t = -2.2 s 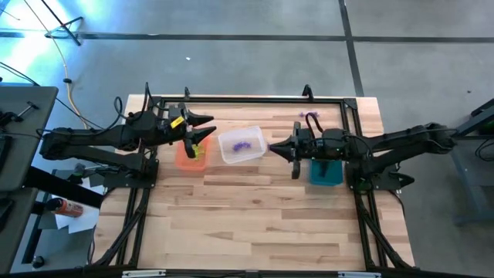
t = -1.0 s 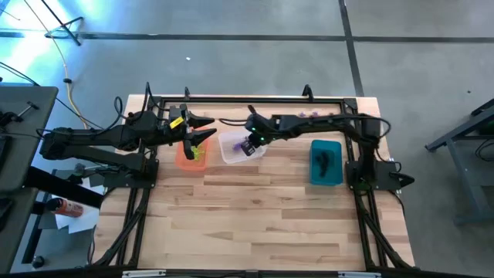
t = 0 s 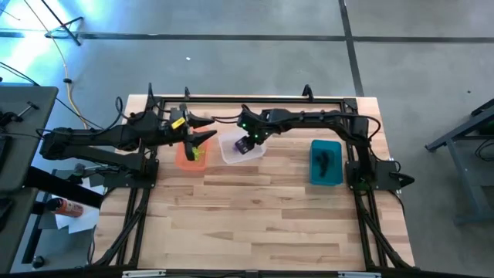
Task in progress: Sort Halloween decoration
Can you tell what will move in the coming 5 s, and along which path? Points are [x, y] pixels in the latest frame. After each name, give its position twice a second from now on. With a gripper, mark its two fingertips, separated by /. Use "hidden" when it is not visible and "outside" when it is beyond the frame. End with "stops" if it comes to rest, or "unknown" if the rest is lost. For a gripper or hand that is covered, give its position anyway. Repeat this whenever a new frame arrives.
purple toy spider: hidden hidden hidden hidden [302, 114] hidden hidden hidden [267, 120] [257, 128] [251, 135]
robot's left gripper: [215, 121]/[217, 130] [213, 139]/[215, 147] [218, 136]/[220, 143] [224, 122]/[227, 128] [231, 104]/[235, 110] [230, 105]/[234, 111] [230, 105]/[234, 111] [214, 85]/[219, 92] [216, 96]/[220, 103] [220, 106]/[222, 114] [219, 101]/[220, 108]
robot's right gripper: [246, 146]/[252, 142] [238, 142]/[242, 137] [268, 124]/[273, 119] [299, 116]/[305, 115] [303, 115]/[309, 114] [301, 117]/[306, 114] [303, 119]/[304, 118] [296, 106]/[296, 106] [266, 126]/[266, 126] [259, 128]/[259, 128] [252, 138]/[252, 138]

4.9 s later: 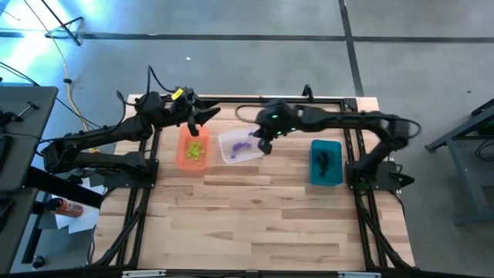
purple toy spider: [252, 134] [247, 141] [245, 145] stops
robot's right gripper: [254, 134]/[254, 134] [245, 145]/[245, 145] [246, 146]/[247, 146] [241, 145]/[244, 139] [268, 123]/[270, 117] [281, 117]/[282, 112] [281, 113]/[284, 109] [304, 109]/[310, 108] [313, 112]/[319, 112] [313, 116]/[318, 116] [313, 117]/[313, 117]

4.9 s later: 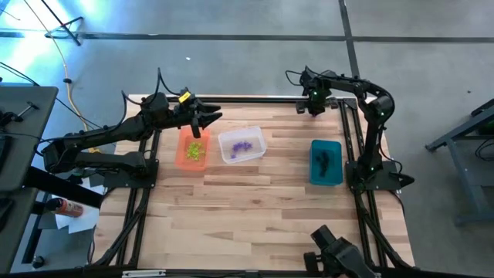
purple toy spider: [313, 115] [288, 106] [269, 109] [257, 125] [245, 138] hidden hidden [240, 147] stops
robot's left gripper: [221, 108]/[222, 114] [218, 107]/[219, 112] [218, 107]/[219, 113] [218, 106]/[219, 113] [212, 104]/[213, 111] [212, 104]/[213, 111] [212, 104]/[213, 111] [212, 104]/[213, 111] [214, 109]/[214, 115] [217, 131]/[217, 133] [208, 145]/[208, 145]
robot's right gripper: [313, 117]/[313, 117] [298, 100]/[298, 100] [267, 117]/[267, 117] [261, 125]/[261, 125] [249, 138]/[249, 138] [244, 146]/[244, 146] [244, 148]/[246, 146] [247, 145]/[250, 138] [276, 140]/[277, 138] [284, 134]/[284, 134] [283, 138]/[283, 138]

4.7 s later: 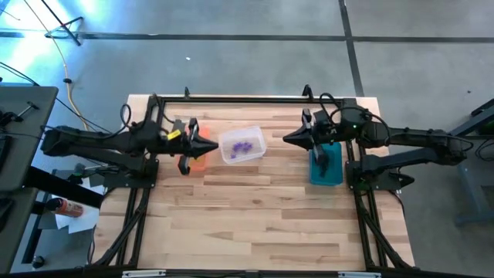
robot's left gripper: [218, 144]/[218, 144] [198, 145]/[198, 145] [187, 147]/[187, 147] [186, 150]/[186, 150] [190, 151]/[190, 151] [197, 157]/[197, 157] [197, 158]/[197, 158] [197, 158]/[197, 158] [194, 157]/[194, 157] [195, 162]/[195, 162] [195, 162]/[195, 162]
robot's right gripper: [283, 139]/[283, 138] [283, 139]/[283, 139] [283, 139]/[283, 139] [283, 140]/[283, 140] [284, 141]/[284, 141] [302, 150]/[302, 150] [303, 158]/[303, 158] [305, 153]/[305, 153] [306, 158]/[306, 158] [311, 152]/[311, 152] [310, 153]/[310, 153]

